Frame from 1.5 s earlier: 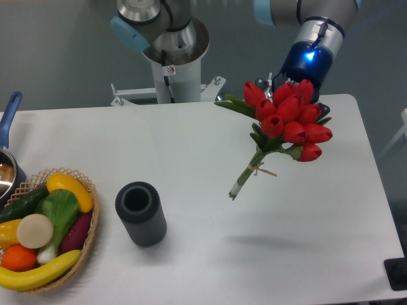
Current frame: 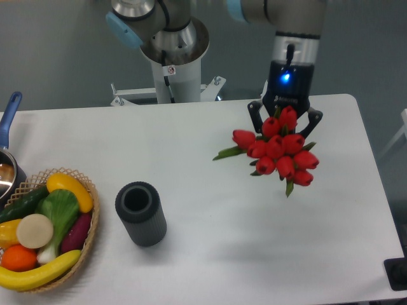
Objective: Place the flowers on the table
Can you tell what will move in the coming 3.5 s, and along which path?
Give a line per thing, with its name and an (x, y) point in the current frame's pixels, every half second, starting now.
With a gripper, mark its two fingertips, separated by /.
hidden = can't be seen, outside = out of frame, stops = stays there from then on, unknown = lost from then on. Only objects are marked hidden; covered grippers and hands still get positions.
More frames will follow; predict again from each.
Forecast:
red tulip bouquet: (278, 151) (268, 174) (258, 197) (249, 220) stops
black two-finger gripper: (273, 144)/(291, 146) (264, 167)/(280, 170) (254, 190)/(270, 194) (244, 212)/(259, 219) (253, 184)/(275, 195) (261, 155)/(290, 172) (273, 126)/(307, 147) (293, 101)/(322, 123)

